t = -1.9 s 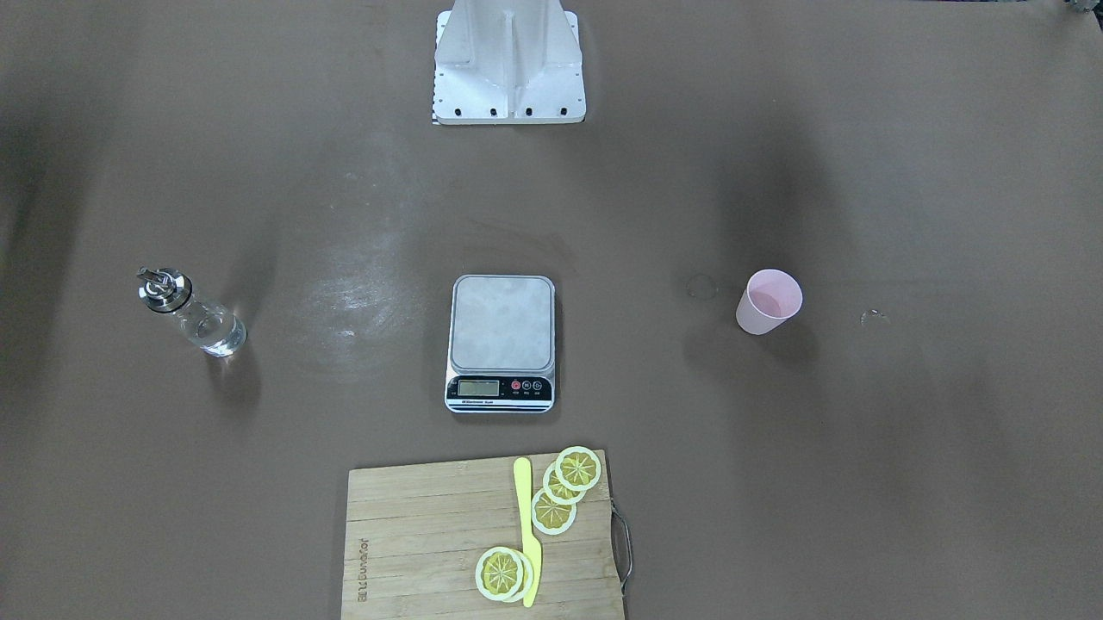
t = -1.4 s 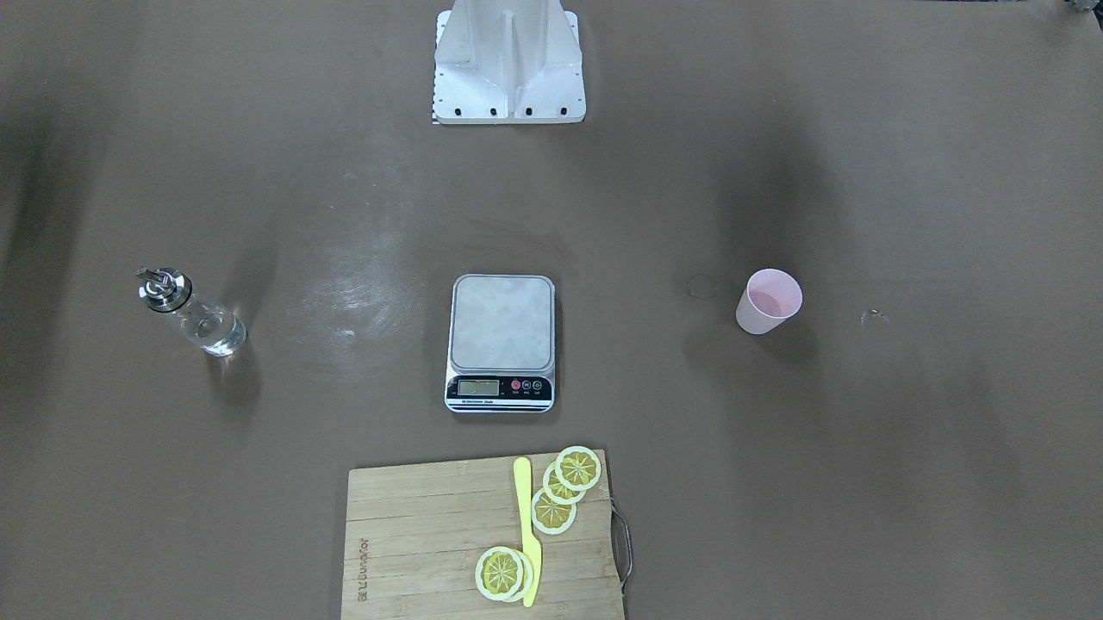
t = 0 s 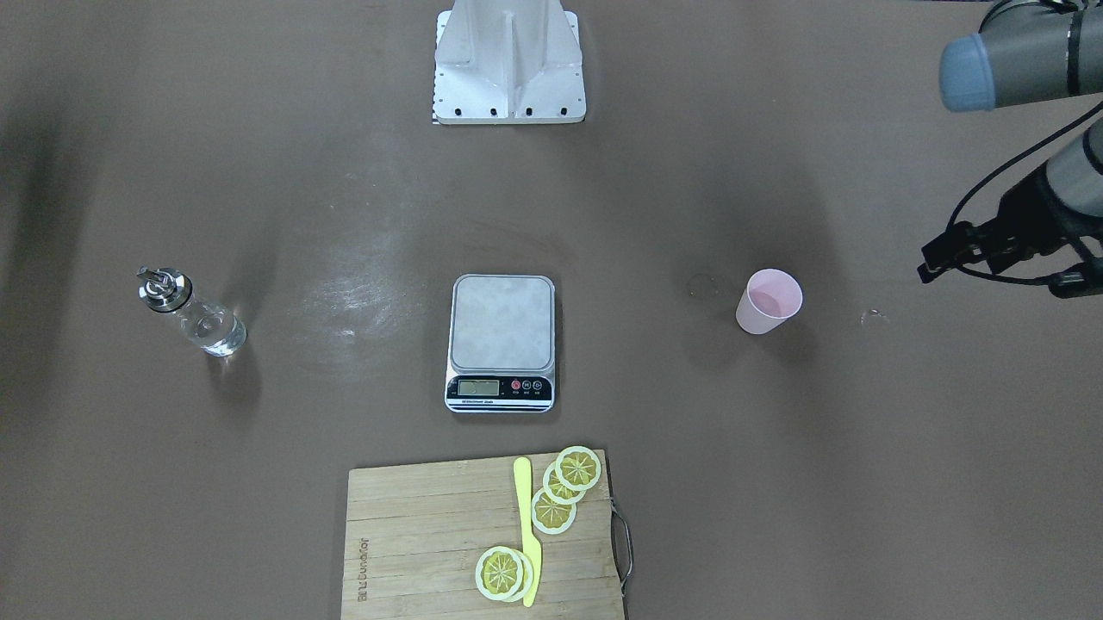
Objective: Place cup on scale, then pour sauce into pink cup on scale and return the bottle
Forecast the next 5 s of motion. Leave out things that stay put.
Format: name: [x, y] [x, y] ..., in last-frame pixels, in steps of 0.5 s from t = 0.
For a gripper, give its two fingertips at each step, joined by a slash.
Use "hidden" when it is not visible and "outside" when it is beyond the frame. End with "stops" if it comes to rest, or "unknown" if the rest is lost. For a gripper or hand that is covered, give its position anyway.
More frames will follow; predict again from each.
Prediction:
pink plastic cup: [769, 301] [769, 301] [769, 301] [769, 301] [769, 301] [769, 301] [769, 301] [769, 301] [767, 300] [747, 292] [728, 283]
clear glass bottle with metal spout: [196, 315] [196, 315] [196, 315] [196, 315] [196, 315] [196, 315] [196, 315] [196, 315] [195, 315] [184, 313] [173, 312]
robot's left gripper: [992, 269]/[927, 276] [897, 274]/[837, 283] [852, 284]/[797, 294] [834, 288]/[788, 297] [826, 299]/[783, 307] [814, 302]/[776, 308] [814, 299]/[775, 305] [816, 293]/[778, 300] [798, 291]/[776, 294] [784, 291]/[782, 291] [754, 273]/[752, 273]
robot's right gripper: outside outside [73, 177]/[4, 173] [161, 193]/[93, 195] [194, 246]/[126, 254] [212, 272]/[141, 283] [229, 295]/[160, 307] [232, 305]/[164, 317] [223, 314]/[157, 324] [233, 322]/[182, 331] [209, 317]/[155, 326]

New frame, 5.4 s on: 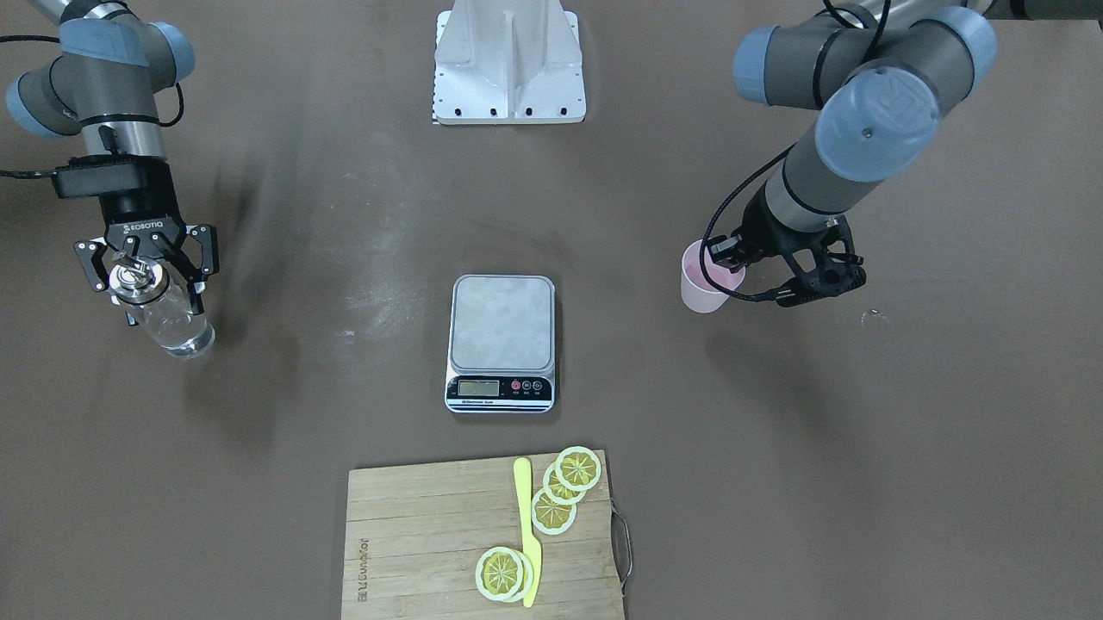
pink plastic cup: [710, 276] [619, 293] [528, 310] [507, 317] [500, 322] stops
clear glass bottle with metal spout: [164, 310] [173, 339] [183, 369] [208, 372] [236, 369] [264, 365] [289, 346] [313, 327] [323, 327] [331, 328] [341, 331]
robot's left gripper: [702, 266]/[700, 267] [602, 278]/[600, 278] [541, 296]/[540, 297] [520, 306]/[519, 306] [519, 308]/[516, 309] [547, 293]/[499, 312] [600, 269]/[540, 290] [704, 287]/[643, 305] [868, 311]/[803, 321] [1017, 311]/[946, 314] outside/[1062, 279]
robot's right gripper: [182, 319]/[122, 328] [186, 343]/[119, 351] [207, 376]/[140, 386] [256, 386]/[192, 394] [281, 376]/[223, 381] [288, 372]/[231, 378] [310, 352]/[259, 353] [330, 333]/[292, 330] [341, 329]/[306, 327] [345, 330]/[311, 327] [350, 335]/[318, 334]

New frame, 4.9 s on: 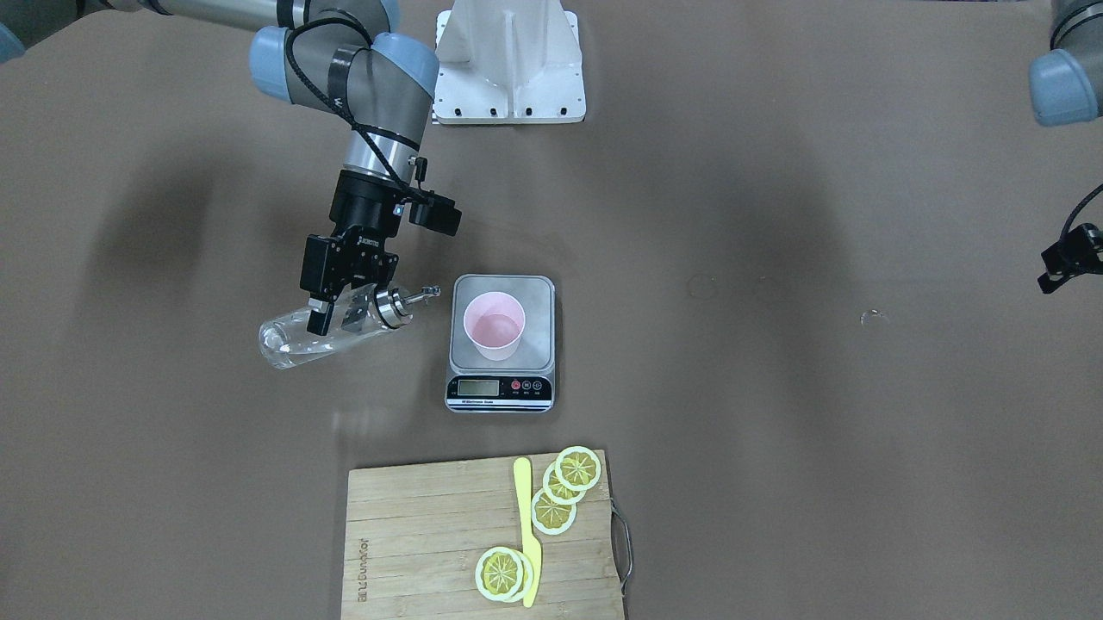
clear glass bottle with metal spout: [338, 329] [356, 337] [372, 344] [370, 342] [368, 340] [367, 339] [367, 338] [360, 338] [325, 343] [289, 347] [240, 339]
robot's left gripper: outside/[1045, 288] outside/[1083, 252] outside/[1072, 233] outside/[1079, 229] outside/[1086, 227] stops
robot's right gripper: [350, 333]/[318, 332] [354, 344]/[325, 344] [380, 353]/[357, 354] [384, 347]/[371, 346] [376, 346]/[368, 343] [364, 347]/[360, 344] [361, 346]/[362, 342] [370, 347]/[364, 342] [379, 349]/[361, 347] [327, 351]/[295, 350] [255, 342]/[203, 341]

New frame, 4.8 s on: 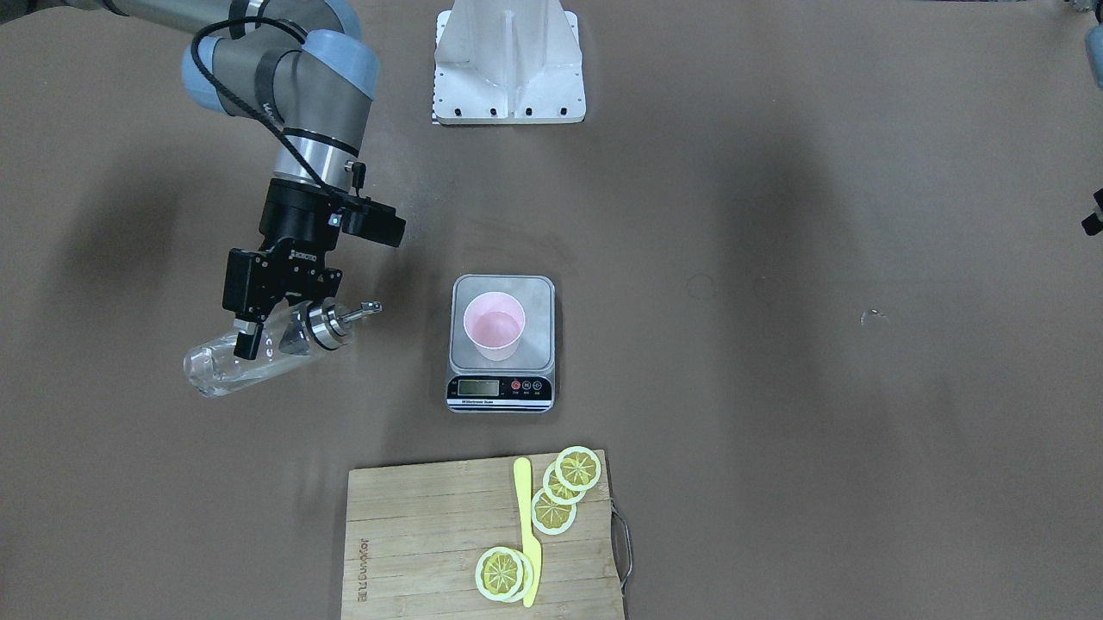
clear glass bottle with metal spout: [271, 350] [206, 326] [143, 312] [83, 313] [50, 318] [50, 328] [54, 331] [59, 332] stops
robot's right gripper: [287, 354]/[245, 355] [225, 332]/[164, 331] [167, 319]/[101, 321] [89, 317]/[22, 320] [78, 333]/[14, 335] [68, 341]/[9, 344] [80, 340]/[25, 344] [82, 342]/[29, 346] stops

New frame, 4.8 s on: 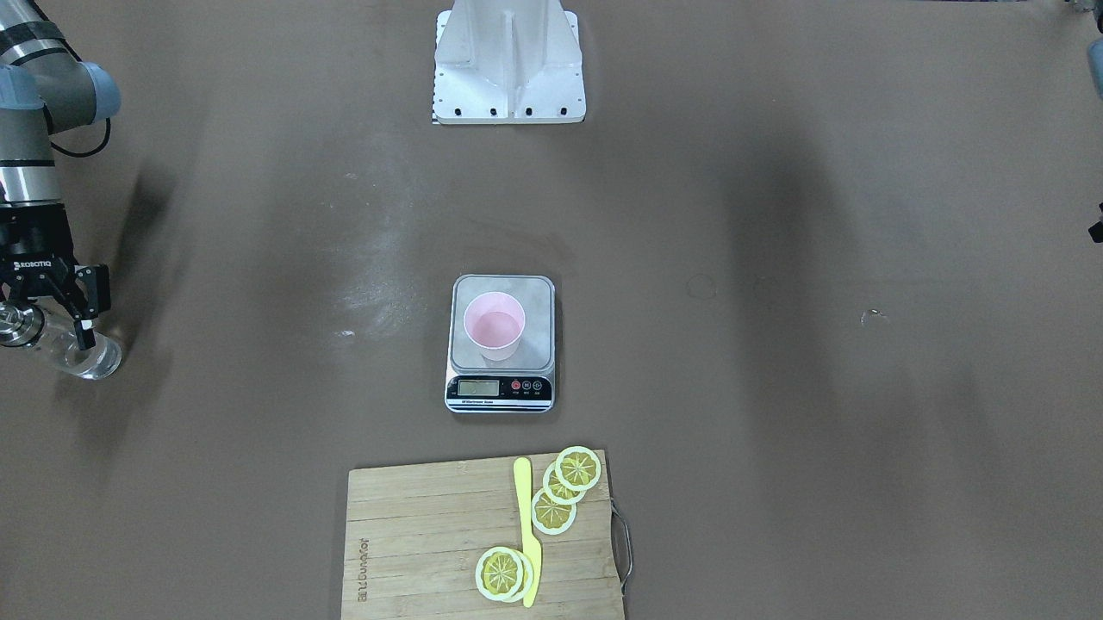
robot's right gripper: [82, 349]/[30, 353] [81, 350]/[29, 354] [93, 344]/[21, 350] [101, 337]/[29, 345] [96, 322]/[27, 330] [92, 306]/[24, 315] [100, 265]/[38, 279] [107, 217]/[51, 234] [121, 195]/[62, 211] [105, 235]/[39, 242] [5, 285]/outside

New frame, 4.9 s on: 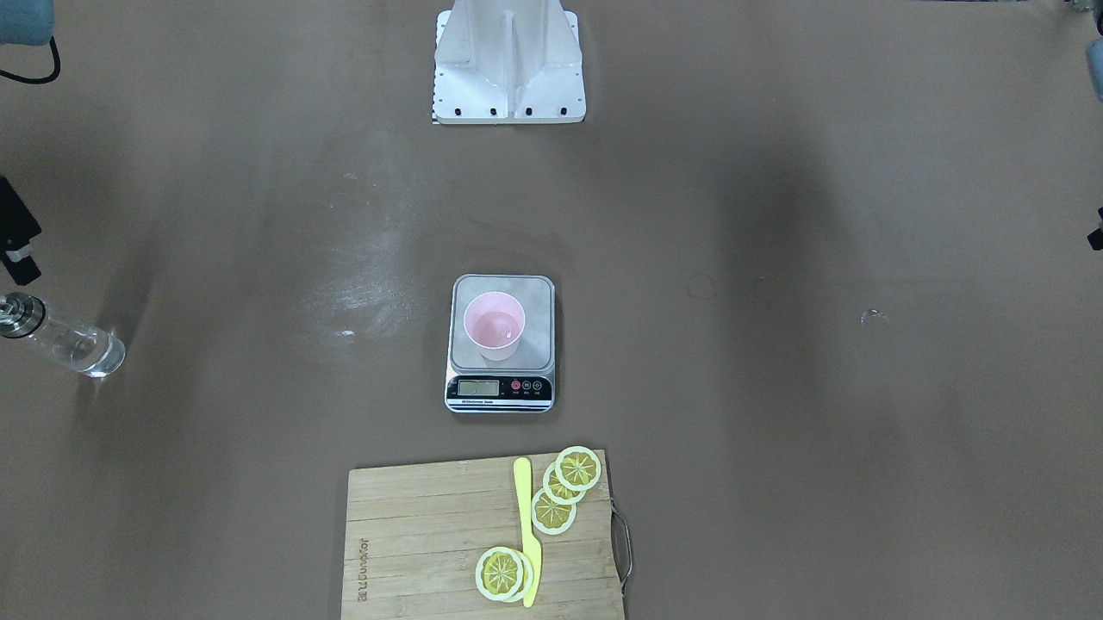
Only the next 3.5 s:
robot's right gripper: [30, 274]/outside outside outside outside outside outside outside outside

